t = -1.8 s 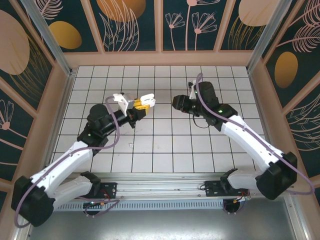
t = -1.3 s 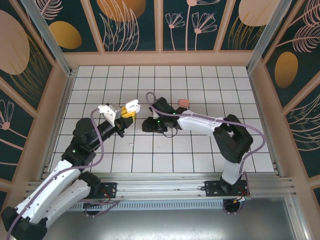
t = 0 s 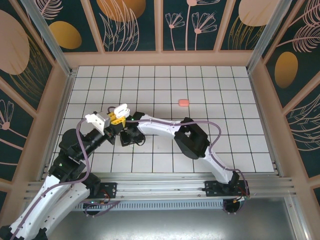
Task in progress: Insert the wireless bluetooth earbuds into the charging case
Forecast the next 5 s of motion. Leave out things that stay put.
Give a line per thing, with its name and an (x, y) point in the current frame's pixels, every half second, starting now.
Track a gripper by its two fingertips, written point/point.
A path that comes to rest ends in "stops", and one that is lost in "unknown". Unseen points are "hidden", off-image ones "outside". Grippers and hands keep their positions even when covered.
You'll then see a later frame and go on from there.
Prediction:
white charging case: (122, 111) (122, 111) (122, 111) (122, 111) (124, 110) (131, 108) (142, 105) (150, 97) (152, 91) stops
robot's left gripper: (121, 114)/(123, 116) (120, 114)/(123, 116) (120, 114)/(123, 116) (120, 114)/(123, 116) (122, 113)/(125, 116) (128, 111)/(130, 113) (141, 107)/(143, 109) (149, 99)/(151, 101) (151, 94)/(153, 96) stops
robot's right gripper: (126, 144)/(134, 142) (128, 144)/(134, 142) (128, 145)/(135, 143) (131, 145)/(136, 144) (137, 141)/(141, 140) (160, 126)/(163, 125) (170, 103)/(174, 103) (170, 89)/(174, 90) (158, 87)/(162, 87) (146, 91)/(150, 90) (146, 89)/(150, 89)

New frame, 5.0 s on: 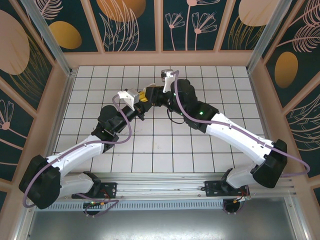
white charging case: (151, 91) (151, 91) (151, 92) (151, 95) (150, 96) (150, 97) (150, 97) (151, 97) (153, 97) (155, 97) hidden
robot's left gripper: (150, 93)/(152, 95) (149, 94)/(152, 96) (149, 95)/(151, 97) (149, 99)/(151, 100) (148, 99)/(151, 101) (149, 99)/(151, 101) (149, 100)/(151, 102) (150, 100)/(152, 102) (152, 101)/(154, 103) (155, 100)/(157, 102) (155, 101)/(157, 103)
robot's right gripper: (146, 89)/(150, 89) (144, 90)/(148, 90) (143, 91)/(147, 91) (143, 94)/(148, 94) (143, 95)/(147, 95) (143, 95)/(148, 95) (142, 95)/(148, 95) (143, 95)/(150, 95) (152, 89)/(159, 89) (153, 95)/(159, 94) (151, 96)/(157, 96)

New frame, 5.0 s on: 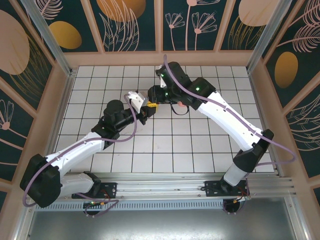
white charging case: hidden hidden hidden (156, 101) (153, 100) (151, 100) (148, 102) (147, 104) stops
robot's left gripper: (155, 101)/(157, 103) (155, 101)/(157, 103) (154, 102)/(156, 104) (155, 102)/(157, 105) (152, 102)/(154, 105) (150, 102)/(152, 104) (146, 105)/(149, 107) (145, 106)/(148, 108) stops
robot's right gripper: (151, 96)/(157, 96) (150, 99)/(155, 98) (152, 100)/(154, 100) (154, 100)/(156, 100) (161, 97)/(162, 98) (176, 106)/(177, 107) (183, 131)/(185, 133) (180, 130)/(185, 136) (186, 115)/(189, 116) (189, 134)/(190, 134) (182, 139)/(183, 139)

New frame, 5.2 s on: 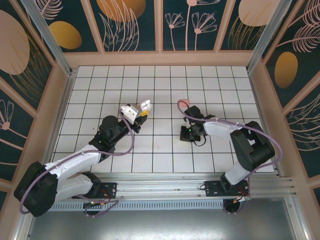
white charging case: (146, 106) (147, 106) (149, 107) (150, 107) (151, 107) (153, 107) (154, 107) (156, 106) stops
robot's left gripper: (144, 108)/(147, 110) (145, 108)/(147, 110) (148, 110)/(150, 112) (148, 110)/(150, 112) (148, 110)/(150, 112) (148, 110)/(150, 112) (151, 111)/(153, 113) (155, 107)/(157, 109) stops
robot's right gripper: (182, 139)/(183, 139) (181, 129)/(188, 131) (180, 131)/(187, 133) (179, 132)/(185, 134) (180, 133)/(184, 135) (179, 133)/(183, 134) (176, 116)/(179, 117) (170, 101)/(173, 101) (160, 98)/(163, 98) (157, 102)/(160, 101) (156, 103)/(159, 102)

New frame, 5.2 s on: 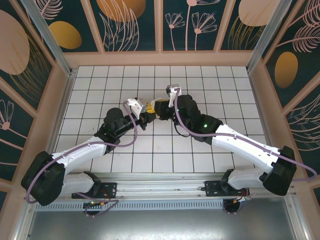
white charging case: (157, 104) (157, 103) (156, 103) (156, 103) (156, 103) (158, 105) (163, 107) (163, 107) (163, 107) (165, 116) (165, 118)
robot's left gripper: (156, 106)/(158, 109) (156, 105)/(158, 108) (155, 105)/(157, 107) (155, 106)/(157, 108) (154, 104)/(156, 106) (157, 107)/(159, 109) (162, 109)/(163, 111) (162, 109)/(163, 111) (161, 107)/(162, 109) (164, 119)/(166, 119) (160, 116)/(166, 117)
robot's right gripper: (156, 102)/(159, 102) (155, 101)/(158, 100) (154, 102)/(157, 102) (151, 105)/(158, 103) (153, 98)/(161, 97) (162, 90)/(170, 90) (159, 98)/(164, 98) (157, 100)/(162, 100) (168, 99)/(175, 98) (195, 112)/(206, 116) (220, 111)/(236, 119)

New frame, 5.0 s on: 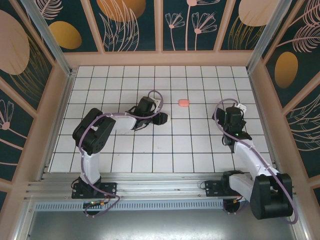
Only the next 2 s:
robot's left gripper: (159, 116)/(166, 117) (143, 100)/(156, 104) (103, 102)/(120, 103) (88, 108)/(106, 107) (88, 111)/(106, 109)
robot's right gripper: (220, 111)/(236, 119) (224, 114)/(241, 121) (220, 109)/(237, 113) stops

